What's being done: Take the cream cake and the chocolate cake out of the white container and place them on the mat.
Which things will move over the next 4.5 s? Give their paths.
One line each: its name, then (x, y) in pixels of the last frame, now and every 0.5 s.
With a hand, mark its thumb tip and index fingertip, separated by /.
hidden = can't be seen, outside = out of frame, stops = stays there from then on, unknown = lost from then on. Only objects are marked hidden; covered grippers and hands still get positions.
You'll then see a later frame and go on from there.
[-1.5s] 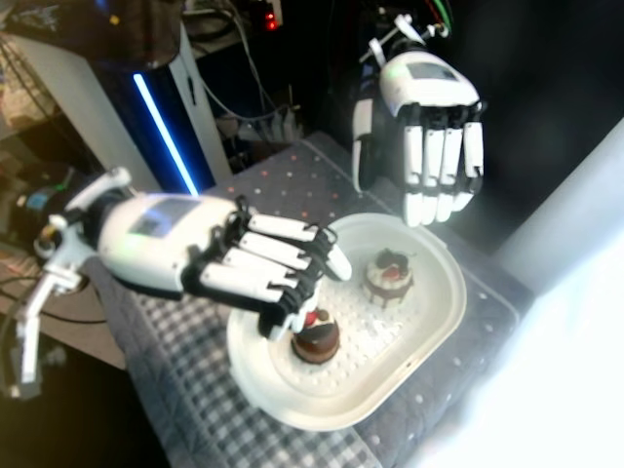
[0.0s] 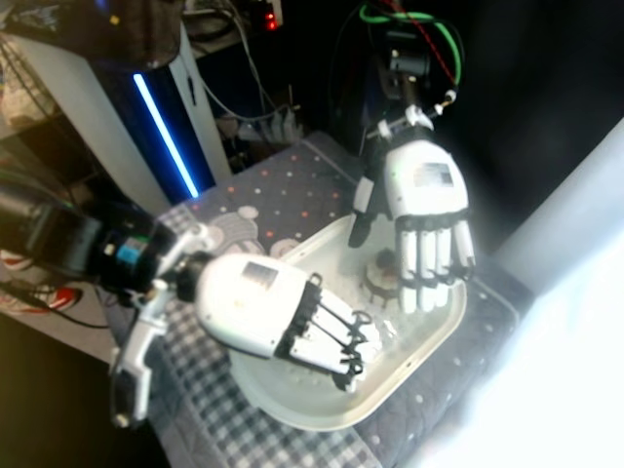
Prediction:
chocolate cake: hidden hidden hidden hidden (286, 302) (257, 276) (228, 250) (199, 224) (217, 225) (220, 225)
cream cake: (388, 278) (388, 278) (388, 278) (391, 271) (373, 222) (343, 207) (312, 191) (282, 175) (278, 184) (277, 185)
left robot hand: (314, 300)/(376, 349) (308, 311)/(357, 342) (301, 321)/(338, 334) (294, 307)/(333, 321) (265, 275)/(305, 278) (239, 253)/(275, 257) (212, 230)/(244, 236) (185, 208)/(214, 215) (194, 191)/(236, 219) (191, 191)/(233, 227)
right robot hand: (355, 243)/(409, 309) (366, 253)/(406, 301) (376, 263)/(403, 293) (377, 260)/(404, 289) (353, 214)/(377, 225) (324, 200)/(344, 213) (296, 185)/(310, 200) (267, 170)/(276, 187) (257, 163)/(279, 210) (265, 153)/(305, 205)

